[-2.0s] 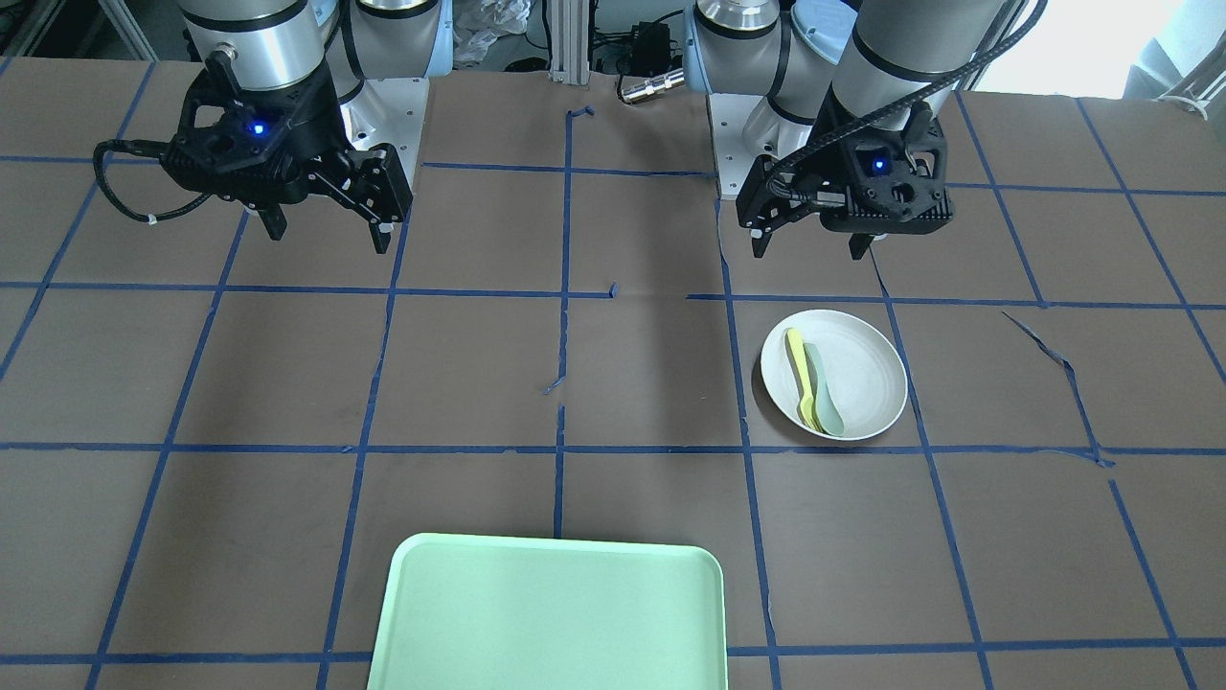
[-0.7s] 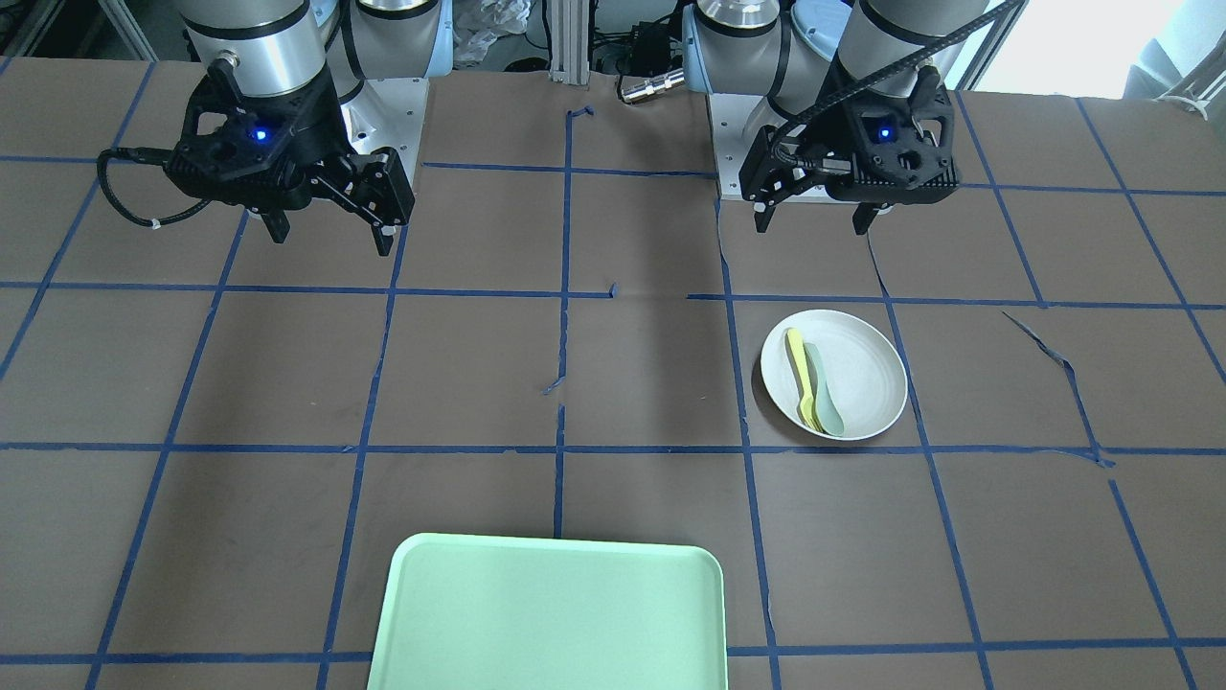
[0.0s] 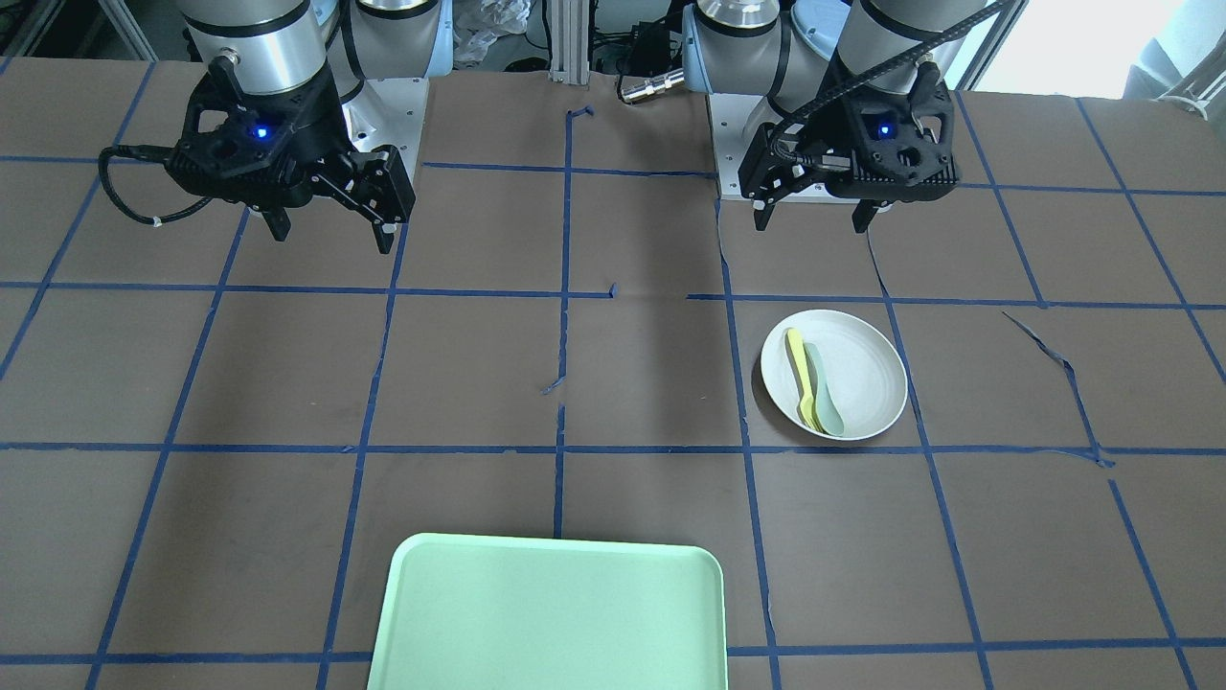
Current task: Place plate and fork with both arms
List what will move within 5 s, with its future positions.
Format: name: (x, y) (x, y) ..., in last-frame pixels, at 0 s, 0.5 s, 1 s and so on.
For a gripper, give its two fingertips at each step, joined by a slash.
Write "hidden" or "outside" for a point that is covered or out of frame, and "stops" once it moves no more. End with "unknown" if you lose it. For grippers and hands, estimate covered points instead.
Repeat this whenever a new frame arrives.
white round plate: (833, 374) (833, 374) (833, 374) (833, 374) (833, 374) (832, 374) (820, 401) (803, 441) (720, 514) (636, 587) (581, 632)
yellow plastic fork: (801, 378) (801, 378) (801, 378) (801, 378) (800, 378) (799, 379) (788, 410) (770, 454) (685, 525) (601, 596) (545, 639)
pale green spoon: (822, 389) (822, 389) (822, 389) (822, 389) (821, 389) (820, 389) (810, 419) (795, 462) (710, 534) (624, 607) (568, 650)
robot's left gripper: (852, 226)/(762, 224) (849, 238)/(761, 236) (894, 306)/(819, 305) (916, 353)/(855, 350) (912, 374)/(859, 372) (895, 382)/(875, 381) (890, 392)/(881, 392) (865, 427)/(862, 427) (814, 508)/(811, 508) (725, 604)/(721, 604) (644, 655)/(640, 655)

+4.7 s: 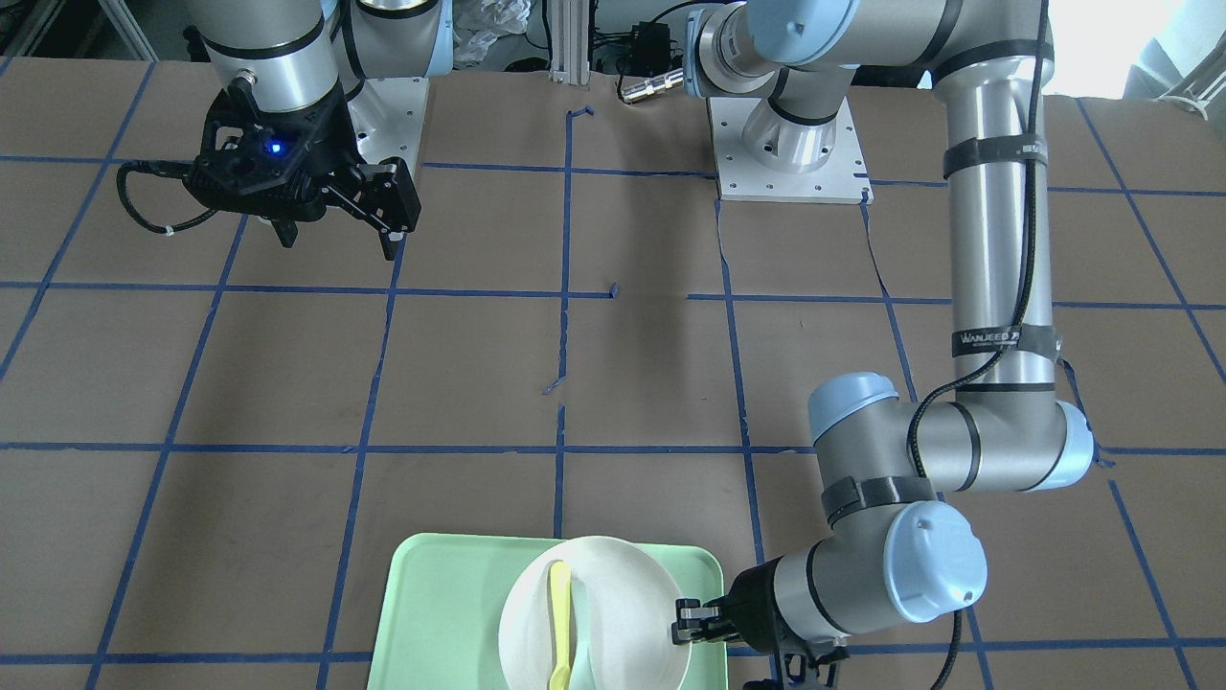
white round plate: (596, 623) (566, 641) (546, 654) stops
yellow plastic fork: (559, 631) (532, 648) (513, 659) stops
pale green spoon: (582, 642) (554, 657) (534, 667) stops
robot's left gripper: (678, 635)/(674, 634) (629, 661)/(625, 661) (637, 662)/(617, 661) (744, 603)/(673, 599) (835, 417)/(756, 419) (859, 256)/(773, 255) (859, 223)/(770, 221) (856, 228)/(769, 226) (853, 232)/(767, 230) stops
robot's right gripper: (391, 256)/(298, 244) (393, 257)/(301, 245) (392, 256)/(299, 244) (391, 257)/(298, 244) (391, 256)/(298, 244) (391, 256)/(298, 244) (396, 273)/(301, 263) (465, 423)/(367, 422) (527, 560)/(438, 562) (538, 625)/(462, 627) (528, 636)/(489, 637)

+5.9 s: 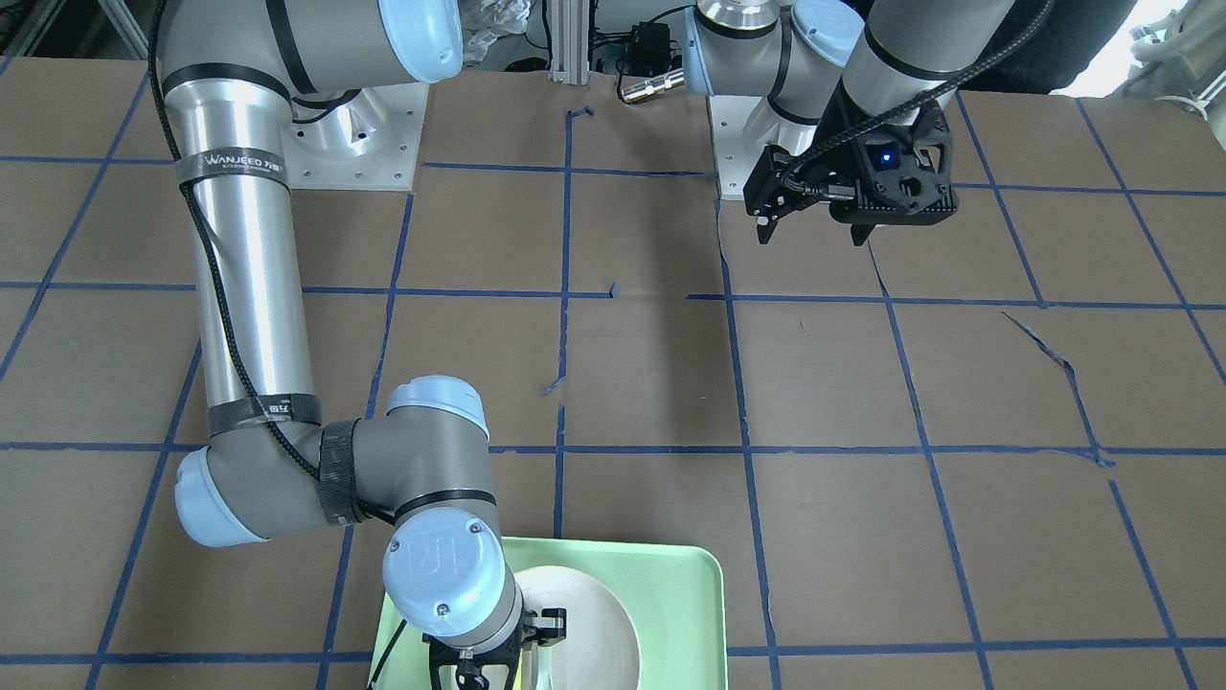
yellow plastic fork: (513, 659) (513, 659) (513, 659) (513, 659) (513, 659) (513, 659) (513, 659) (489, 657) (450, 654) (442, 652) (439, 650)
pale green spoon: (542, 667) (542, 667) (542, 667) (543, 667) (544, 667) (556, 666) (571, 665) stops
robot's right gripper: (529, 641)/(493, 642) (520, 641)/(502, 641) (521, 641)/(503, 641) (523, 636)/(522, 636) (528, 635)/(519, 635) (535, 637)/(507, 636) (532, 638)/(509, 637) (518, 641)/(510, 641) (469, 646)/(460, 646) (438, 628)/(430, 628) (453, 611)/(396, 616)

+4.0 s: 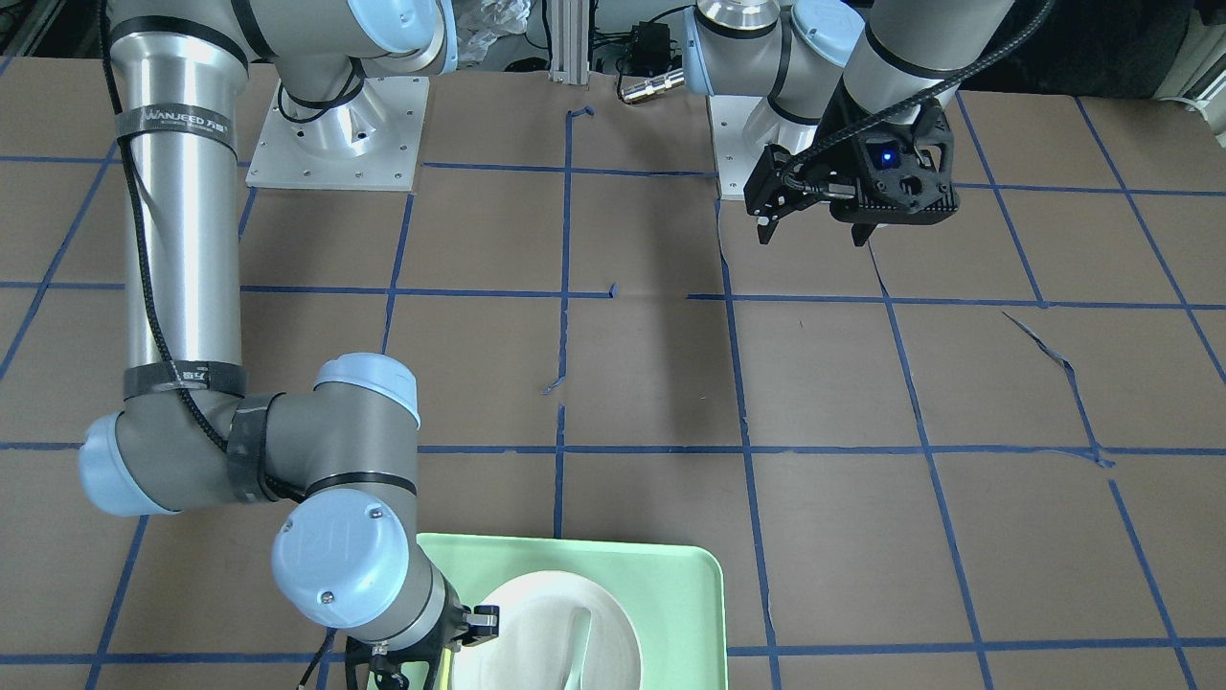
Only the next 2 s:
robot's right gripper: (462, 644)/(454, 644) (438, 627)/(430, 627) (452, 607)/(391, 613) (405, 509)/(313, 515) (347, 337)/(251, 336)

